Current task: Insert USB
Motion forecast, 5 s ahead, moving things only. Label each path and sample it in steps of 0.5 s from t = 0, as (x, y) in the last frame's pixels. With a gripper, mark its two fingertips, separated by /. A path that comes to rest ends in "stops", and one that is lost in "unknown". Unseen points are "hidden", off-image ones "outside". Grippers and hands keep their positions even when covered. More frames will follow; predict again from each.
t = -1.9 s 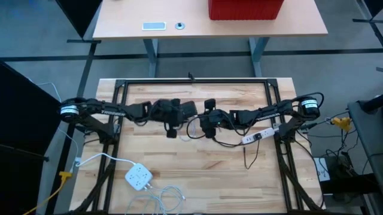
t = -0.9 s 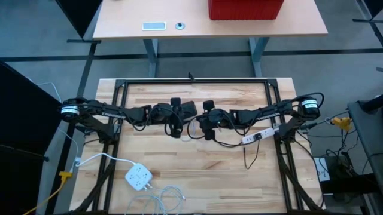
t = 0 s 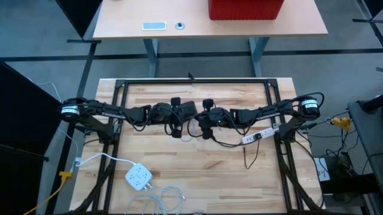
left gripper: (181, 123)/(181, 125) (181, 122)/(181, 124) (183, 122)/(183, 124) (186, 122)/(186, 124) (186, 122)/(186, 124) (186, 121)/(186, 124) (186, 120)/(185, 125) (185, 119)/(185, 125) (182, 118)/(183, 125) (179, 117)/(181, 124) (177, 116)/(180, 123)
right gripper: (193, 115)/(194, 120) (192, 116)/(193, 121) (198, 112)/(196, 121) (187, 121)/(188, 125) (186, 121)/(187, 125) (186, 121)/(186, 124) (186, 120)/(186, 123) (187, 119)/(187, 121) (190, 115)/(190, 117) (193, 110)/(194, 113) (192, 113)/(194, 117)

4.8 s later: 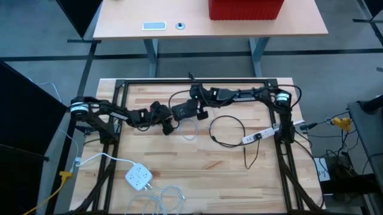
black USB charger box: (184, 110) (185, 120) (189, 126) (185, 125) (187, 124) (185, 122) (186, 122) (189, 122) (192, 121) (198, 119) (203, 117)
white USB cable: (191, 127) (194, 139) (202, 142) (202, 144) (202, 143) (201, 142) (200, 141) (201, 141) (201, 141) (203, 139) (204, 138)
left gripper: (177, 116)/(180, 124) (176, 116)/(179, 123) (176, 118)/(178, 124) (174, 128)/(175, 134) (176, 127)/(177, 133) (176, 125)/(177, 131) (182, 121)/(183, 129) (186, 122)/(186, 129) (183, 121)/(184, 128) (187, 119)/(188, 125) (191, 116)/(191, 122)
right gripper: (194, 107)/(196, 111) (193, 119)/(195, 122) (198, 124)/(199, 127) (193, 124)/(194, 126) (191, 122)/(192, 125) (191, 121)/(192, 123) (193, 118)/(194, 121) (197, 119)/(198, 121) (198, 121)/(199, 123) (200, 121)/(202, 123) (203, 120)/(204, 122)

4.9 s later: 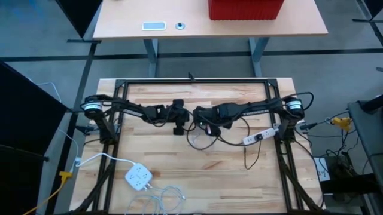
left gripper: (192, 116)/(192, 122) (186, 117)/(186, 122) (185, 117)/(185, 122) (185, 117)/(185, 122) (185, 117)/(185, 122) (185, 117)/(185, 122) (185, 117)/(185, 122) (187, 117)/(187, 122) (195, 106)/(196, 111) (200, 113)/(199, 118) (199, 114)/(198, 119)

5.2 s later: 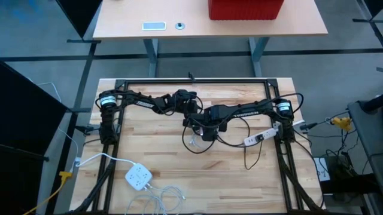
left gripper: (199, 114)/(198, 119) (202, 114)/(200, 119) (203, 114)/(202, 119) (203, 114)/(202, 120) (203, 115)/(202, 120) (203, 115)/(202, 121) (205, 108)/(203, 114) (204, 112)/(202, 118) stops

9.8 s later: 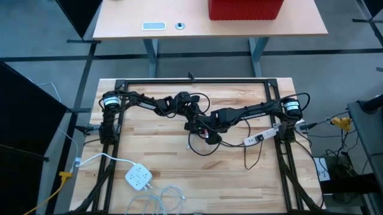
black USB charger box: (203, 127) (203, 127) (203, 127) (203, 127) (203, 128) (203, 128) (203, 128) (203, 128) (200, 127) (191, 120) (186, 113)
white USB cable: (201, 140) (201, 140) (200, 140) (201, 140) (205, 141) (207, 143) (208, 142) (207, 143) (206, 141) (203, 133) (199, 124)
left gripper: (205, 116)/(202, 124) (205, 116)/(202, 124) (205, 116)/(202, 124) (205, 116)/(201, 124) (204, 116)/(200, 124) (200, 115)/(197, 123) (185, 110)/(182, 118) (177, 117)/(176, 123) (173, 121)/(173, 125) stops
right gripper: (203, 124)/(205, 126) (202, 124)/(204, 126) (202, 124)/(203, 125) (201, 124)/(203, 126) (202, 127)/(204, 129) (203, 128)/(205, 131) (207, 128)/(209, 131) (208, 127)/(210, 130) (204, 126)/(206, 128) (197, 116)/(198, 119) (195, 113)/(197, 116)

